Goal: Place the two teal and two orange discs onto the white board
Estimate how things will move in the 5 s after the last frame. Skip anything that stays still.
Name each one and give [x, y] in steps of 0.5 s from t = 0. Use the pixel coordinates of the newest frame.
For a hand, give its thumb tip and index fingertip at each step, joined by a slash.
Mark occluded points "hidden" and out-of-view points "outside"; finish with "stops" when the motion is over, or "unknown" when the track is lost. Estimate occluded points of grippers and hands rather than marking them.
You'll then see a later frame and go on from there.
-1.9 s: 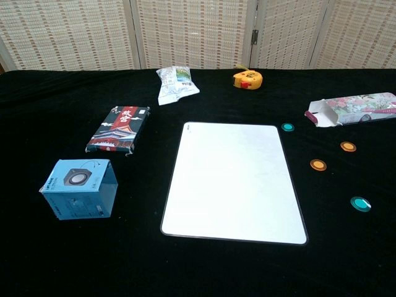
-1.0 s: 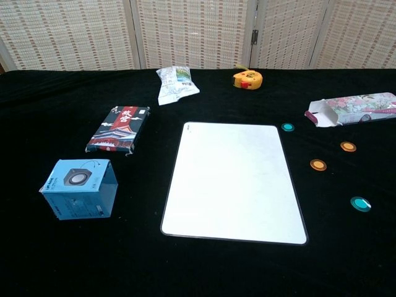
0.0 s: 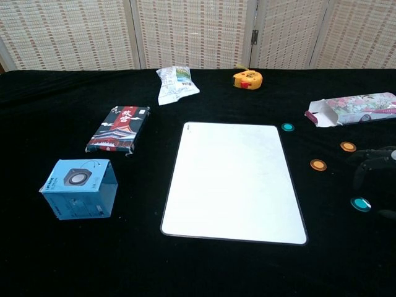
teal disc: [361, 204] [361, 204] [348, 197] [295, 190] [239, 196] [233, 199] stops
teal disc: [288, 127] [288, 127] [288, 127] [288, 127] [288, 127] hidden [288, 127] [288, 127] [287, 126] [282, 126] [272, 175]
right robot hand: [379, 212]/[356, 188] [371, 213]/[354, 194] [353, 207]/[340, 191] [299, 200]/[286, 185] [256, 188]/[236, 165] [282, 150]/[260, 122] [302, 130]/[291, 116] [296, 131]/[287, 121] [291, 131]/[282, 122] [284, 132]/[275, 123] [278, 183]/[262, 172]

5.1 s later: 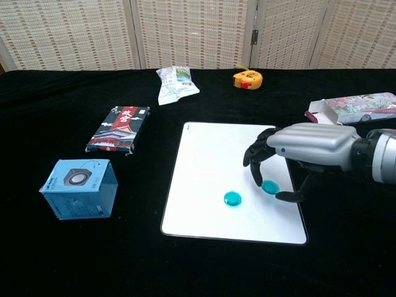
teal disc: [270, 187] [259, 196] [252, 199] stops
orange disc: hidden hidden hidden [318, 165] [317, 164] [315, 164] [269, 161] [230, 162] [226, 166] stops
right robot hand: [277, 196]/[260, 184] [266, 204]/[250, 192] [278, 187]/[252, 168] [309, 165]/[287, 144] [321, 170]/[306, 154] [321, 170]/[307, 156] [275, 167]/[262, 156] [236, 168]/[224, 157] [234, 168]/[211, 146] [285, 146]/[264, 123] [347, 147]/[333, 132]

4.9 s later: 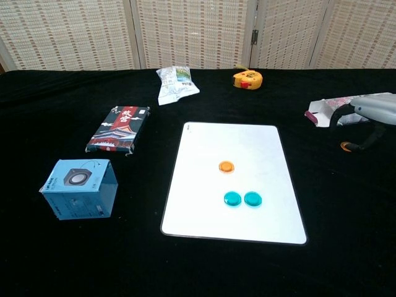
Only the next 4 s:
orange disc: [348, 147] [348, 147] [345, 147] [317, 148] [255, 153] [246, 162] [243, 167] stops
right robot hand: [346, 146]/[332, 131] [353, 152]/[340, 140] [352, 153]/[340, 141] [323, 153]/[311, 142] [261, 159]/[250, 148] [253, 166]/[239, 156] [258, 161]/[239, 146] [284, 133]/[263, 112] outside

